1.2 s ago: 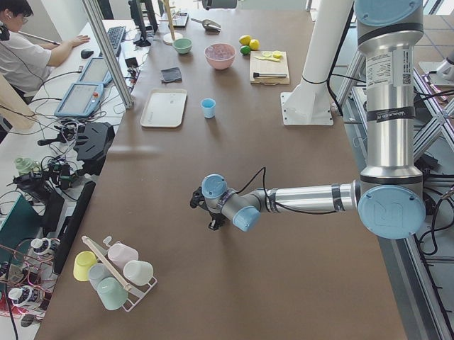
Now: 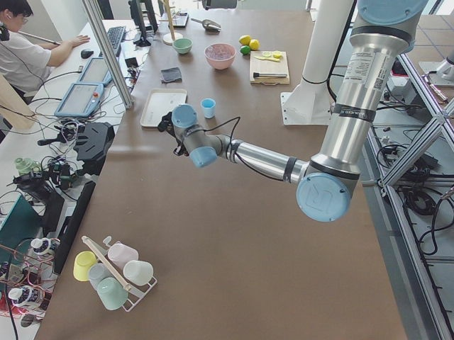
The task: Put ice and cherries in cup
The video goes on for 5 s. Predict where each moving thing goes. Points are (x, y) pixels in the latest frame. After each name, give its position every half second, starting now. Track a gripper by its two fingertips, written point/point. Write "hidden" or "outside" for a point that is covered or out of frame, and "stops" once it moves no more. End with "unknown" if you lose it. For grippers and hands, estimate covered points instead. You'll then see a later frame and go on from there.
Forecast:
robot's left gripper: (186, 152)/(189, 148) (181, 108)/(184, 104) (194, 89)/(197, 85) (202, 90)/(205, 87) (203, 95)/(205, 92) (204, 97)/(207, 94) (205, 99)/(212, 91) (194, 101)/(205, 89) (176, 117)/(185, 101) (159, 144)/(169, 126) (147, 183)/(157, 164)

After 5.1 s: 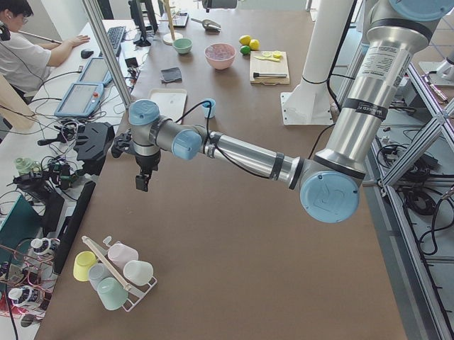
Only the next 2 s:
robot's left gripper: (146, 188)/(156, 169) (148, 212)/(155, 191) (155, 221)/(160, 200) (154, 224)/(159, 202) (159, 241)/(162, 218)

